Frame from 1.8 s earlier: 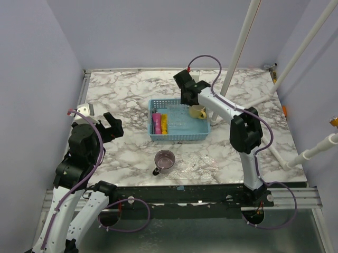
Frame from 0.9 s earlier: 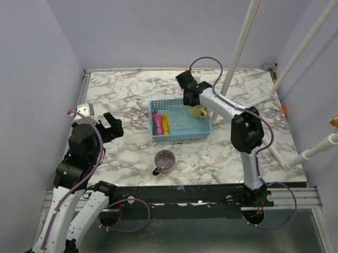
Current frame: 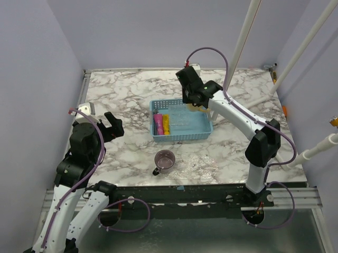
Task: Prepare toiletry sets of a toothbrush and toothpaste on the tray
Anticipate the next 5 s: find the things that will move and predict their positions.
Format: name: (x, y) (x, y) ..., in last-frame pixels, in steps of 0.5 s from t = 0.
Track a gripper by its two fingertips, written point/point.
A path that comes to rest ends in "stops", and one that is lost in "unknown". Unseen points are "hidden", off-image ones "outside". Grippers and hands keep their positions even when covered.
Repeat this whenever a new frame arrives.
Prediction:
yellow mug: (195, 105) (189, 117) (200, 137) (207, 150) (212, 161) stops
robot's right gripper: (188, 98)/(188, 98) (181, 111)/(181, 111) (190, 131)/(190, 131) (199, 145)/(199, 145) (203, 155)/(203, 155) (205, 158)/(205, 158) (205, 160)/(205, 160) (204, 160)/(206, 159) (203, 158)/(206, 157) (201, 148)/(206, 147) (184, 133)/(190, 132)

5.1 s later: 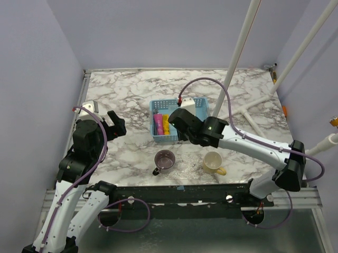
clear plastic holder: (178, 115) (178, 115) (178, 115) (178, 115) (178, 115) (178, 115) (178, 112) (179, 104) (184, 110) (186, 126) (187, 139)
robot's right gripper: (181, 131)/(187, 129) (177, 121)/(184, 120) (177, 118)/(184, 117) (176, 115)/(183, 114) (175, 116)/(182, 116) (177, 117)/(180, 117) (178, 114)/(180, 114) (181, 104)/(183, 104) (186, 113)/(189, 113) (188, 126)/(190, 126) (188, 137)/(191, 137)

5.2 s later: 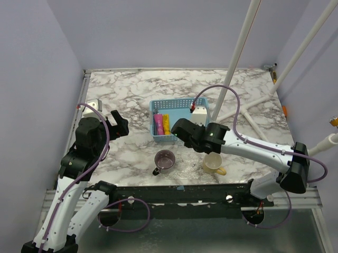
clear plastic holder: (187, 144) (187, 152) (187, 158) (187, 161) stops
robot's left gripper: (107, 124)/(127, 120) (107, 124)/(127, 120) (107, 124)/(127, 120) (107, 124)/(127, 120) (107, 124)/(127, 120) (107, 124)/(127, 120) (107, 124)/(127, 120) (107, 124)/(127, 120) (109, 124)/(128, 121) (118, 124)/(136, 121) (141, 115)/(158, 113)
robot's right gripper: (189, 139)/(191, 139) (189, 148)/(191, 148) (191, 155)/(193, 155) (190, 161)/(193, 161) (189, 163)/(191, 163) (188, 165)/(190, 165) (187, 166)/(190, 166) (186, 167)/(190, 167) (186, 162)/(191, 163) (190, 156)/(196, 156) (194, 154)/(201, 153)

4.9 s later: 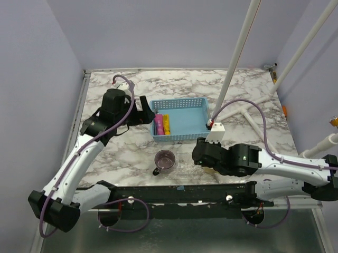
robot's left gripper: (137, 117)/(154, 115) (157, 112)/(172, 110) (163, 118)/(177, 116) (162, 125)/(175, 123) (162, 128)/(173, 126) (162, 128)/(173, 127) (165, 130)/(175, 128) (167, 130)/(176, 128) (169, 134)/(176, 133) (169, 134)/(173, 133) (167, 122)/(172, 122)
robot's right gripper: (194, 154)/(201, 153) (194, 157)/(201, 156) (194, 159)/(201, 158) (195, 161)/(201, 160) (195, 162)/(202, 161) (196, 163)/(203, 162) (198, 163)/(204, 162) (198, 163)/(204, 162) (197, 163)/(204, 162) (195, 164)/(202, 163) (193, 162)/(200, 161)

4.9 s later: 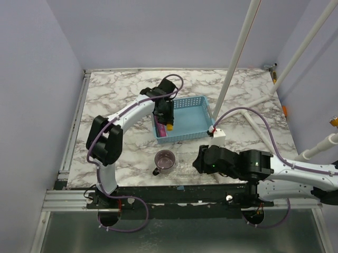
yellow toothpaste tube: (168, 121) (169, 125) (169, 128) (171, 138) (171, 144) (171, 150) (171, 149) (170, 149) (172, 149) (181, 150) (185, 151)
robot's left gripper: (168, 125)/(172, 124) (161, 122)/(166, 123) (155, 136)/(160, 138) (162, 151)/(165, 155) (162, 155)/(165, 160) (162, 158)/(165, 163) (162, 159)/(164, 164) (161, 158)/(163, 163) (159, 149)/(167, 163) (157, 143)/(167, 157) (145, 131)/(158, 140)
robot's right gripper: (194, 163)/(200, 162) (189, 159)/(197, 157) (178, 148)/(186, 146) (177, 135)/(184, 133) (179, 137)/(187, 135) (174, 141)/(181, 139) (173, 142)/(175, 142) (172, 143)/(172, 143) (174, 145)/(174, 145) (187, 141)/(187, 141) (188, 145)/(188, 145)

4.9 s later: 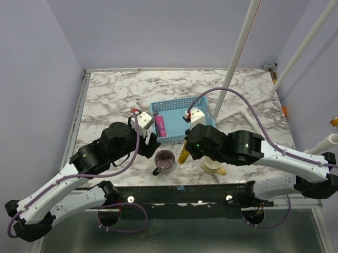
robot's left gripper: (148, 133)/(160, 143) (141, 128)/(155, 136) stops
robot's right gripper: (187, 146)/(187, 146) (189, 145)/(189, 145) (185, 145)/(185, 145) (183, 145)/(183, 145) (184, 146)/(184, 146) (185, 148)/(185, 148) (184, 150)/(184, 150) stops

